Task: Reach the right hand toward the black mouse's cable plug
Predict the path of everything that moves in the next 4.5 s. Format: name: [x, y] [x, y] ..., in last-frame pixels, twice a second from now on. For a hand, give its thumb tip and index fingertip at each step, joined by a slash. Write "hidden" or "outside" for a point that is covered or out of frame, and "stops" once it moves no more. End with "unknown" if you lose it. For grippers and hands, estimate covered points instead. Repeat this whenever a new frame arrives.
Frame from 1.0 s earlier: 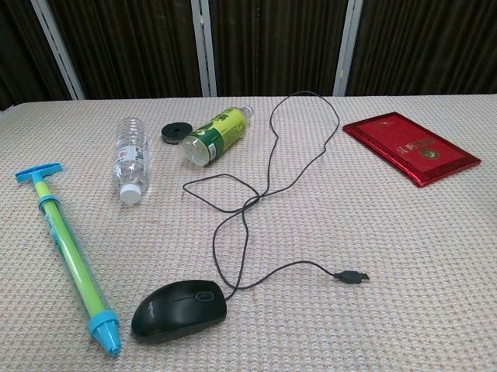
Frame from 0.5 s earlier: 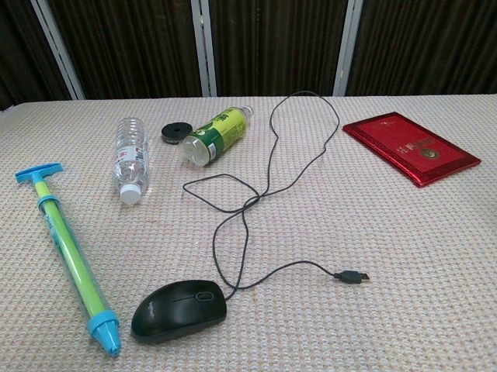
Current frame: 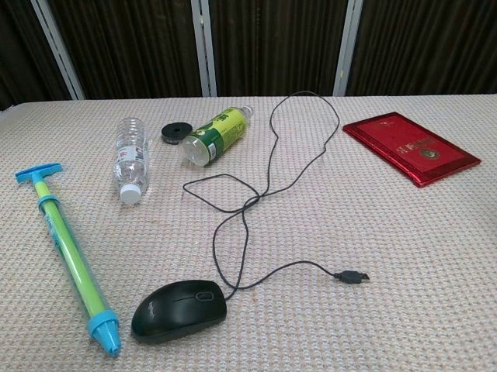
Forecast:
black USB cable plug: [352, 277] [352, 277] [352, 277] [352, 277] [352, 277] [352, 276] [353, 271] [353, 272] [356, 260] [363, 205]
right robot hand: outside [485, 231]/[464, 182] [398, 254]/[388, 219] [355, 268]/[349, 237] [349, 280]/[345, 252] [348, 281]/[348, 259] [347, 277]/[350, 262] [345, 279]/[344, 262] [346, 267]/[351, 253] [353, 212]/[360, 198]

